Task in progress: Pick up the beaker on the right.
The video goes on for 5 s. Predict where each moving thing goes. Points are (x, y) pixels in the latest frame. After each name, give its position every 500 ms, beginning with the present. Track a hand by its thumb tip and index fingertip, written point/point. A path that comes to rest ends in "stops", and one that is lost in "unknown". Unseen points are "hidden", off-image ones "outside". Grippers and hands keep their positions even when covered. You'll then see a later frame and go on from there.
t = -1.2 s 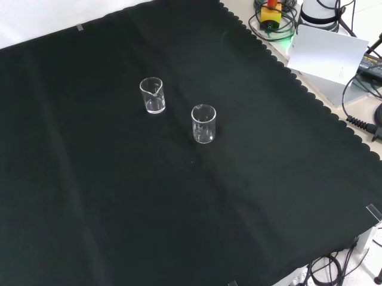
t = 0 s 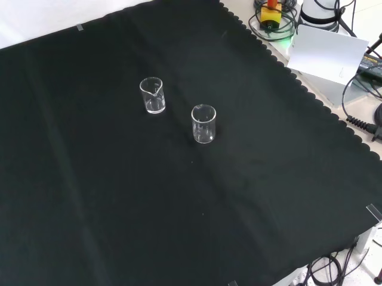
white and black robot hand: outside outside (168, 38)/(127, 30) (165, 49)/(120, 41) (163, 66)/(117, 63) (165, 70)/(118, 70) (168, 75)/(123, 76) (169, 80)/(125, 82) (169, 83)/(127, 87) (169, 88)/(128, 94) (169, 92)/(131, 98)

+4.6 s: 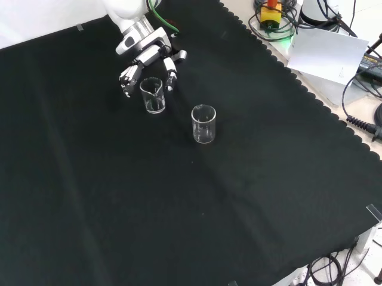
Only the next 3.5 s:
clear glass beaker: (153, 95) (153, 95) (152, 95) (152, 95) (152, 95) (152, 91) (151, 88) (151, 85)
white and black robot hand: (169, 89)/(128, 96) (169, 93)/(131, 99) (167, 95)/(134, 102) (166, 97)/(136, 105) (166, 98)/(138, 104) (166, 95)/(139, 99) (166, 92)/(140, 95) (166, 90)/(140, 92)

